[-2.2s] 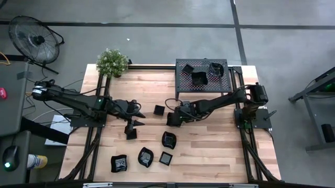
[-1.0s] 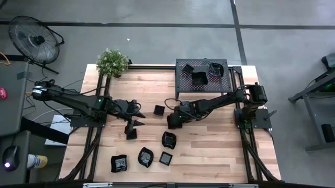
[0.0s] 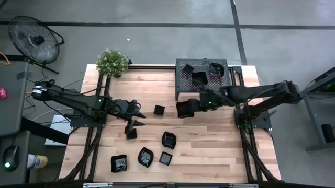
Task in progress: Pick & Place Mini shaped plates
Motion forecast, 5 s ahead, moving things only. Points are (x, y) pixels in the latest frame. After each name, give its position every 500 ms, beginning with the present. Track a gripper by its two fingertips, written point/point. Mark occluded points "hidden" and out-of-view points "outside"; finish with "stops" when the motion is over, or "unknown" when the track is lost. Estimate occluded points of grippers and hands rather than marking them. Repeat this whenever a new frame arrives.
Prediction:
black wavy square mini plate: (185, 110) (194, 92) (196, 87) (198, 82) (199, 78) stops
robot's left gripper: (146, 118)/(145, 125) (146, 118)/(145, 125) (145, 119)/(145, 125) (145, 119)/(145, 125) (145, 119)/(145, 125) (145, 118)/(145, 124) (145, 118)/(145, 124) (145, 118)/(145, 123) (145, 113)/(147, 118) (146, 112)/(147, 117) (145, 114)/(147, 120)
robot's right gripper: (191, 108)/(191, 108) (200, 91)/(200, 91) (206, 75)/(206, 75) (203, 73)/(203, 73) (205, 74)/(205, 74) (204, 73)/(206, 73) (206, 71)/(209, 71) (207, 77)/(209, 76) (205, 93)/(207, 92) (203, 112)/(204, 110) (192, 129)/(193, 128)

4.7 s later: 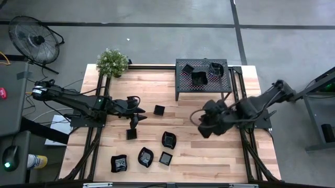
robot's left gripper: (146, 112)/(147, 117) (145, 116)/(145, 122) (137, 114)/(137, 120) (131, 113)/(131, 119) (125, 111)/(125, 118) stops
robot's right gripper: (200, 120)/(201, 118) (185, 135)/(187, 133) (175, 139)/(177, 138) (171, 137)/(174, 136) (172, 141)/(174, 140) (176, 140)/(178, 140) (175, 140)/(177, 139) (174, 140)/(176, 139) (174, 139)/(176, 138) (174, 139)/(174, 139) (177, 137)/(177, 137)

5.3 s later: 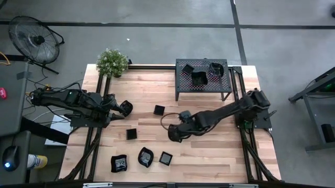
black leaf-shaped mini plate: (175, 133) (193, 115) (213, 93) (222, 76) (220, 66) (217, 65) (218, 66) (218, 66) (217, 67) (216, 68) (216, 70)
robot's left gripper: (125, 112)/(124, 118) (126, 111)/(125, 118) (128, 108)/(127, 114) (129, 105)/(129, 110) (129, 104)/(129, 109) (129, 103)/(129, 108) stops
robot's right gripper: (182, 130)/(182, 130) (200, 112)/(200, 112) (222, 87)/(222, 87) (230, 69)/(230, 69) (226, 61)/(226, 61) (222, 61)/(222, 61) (222, 62)/(222, 62) (222, 62)/(222, 62) (222, 66)/(222, 66) stops

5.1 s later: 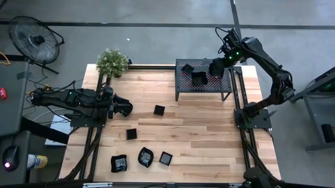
robot's left gripper: (129, 101)/(130, 106) (129, 101)/(130, 106) (129, 101)/(130, 106) (129, 101)/(130, 106) (130, 105)/(130, 110) (134, 109)/(135, 114) (143, 106)/(145, 109) (150, 99)/(154, 101) (148, 99)/(152, 101) (149, 104)/(154, 105) (151, 107)/(157, 109)
robot's right gripper: (221, 66)/(222, 66) (221, 66)/(222, 66) (222, 67)/(225, 66) (228, 67)/(230, 66) (237, 74)/(238, 74) (233, 84)/(233, 84) (235, 79)/(235, 79) (238, 81)/(238, 81) (234, 84)/(234, 84) stops

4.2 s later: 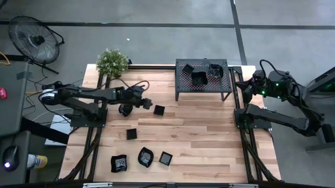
robot's left gripper: (149, 102)/(153, 103) (149, 105)/(155, 107) (151, 108)/(156, 110) (152, 107)/(157, 109) (152, 107)/(157, 108) (152, 108)/(158, 109) (153, 109)/(157, 110) stops

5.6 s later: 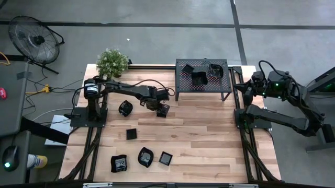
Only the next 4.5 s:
small black square plate: (162, 112) (161, 114) (161, 114) (163, 110) (166, 104) (170, 87) (173, 71) (175, 65) (180, 62) (184, 59)
robot's left gripper: (157, 109)/(160, 111) (158, 111)/(158, 111) (159, 111)/(159, 111) (160, 107)/(160, 107) (162, 99)/(162, 99) (167, 84)/(167, 84) (169, 65)/(169, 65) (171, 59)/(171, 59) (178, 58)/(178, 58) (179, 54)/(179, 54)
robot's right gripper: (233, 86)/(233, 86) (233, 86)/(233, 86) (233, 86)/(233, 86) (233, 86)/(233, 85) (230, 83)/(231, 82) (221, 76)/(222, 75) (212, 70)/(213, 69) (202, 68)/(205, 65) (198, 66)/(201, 62) (189, 65)/(193, 60)

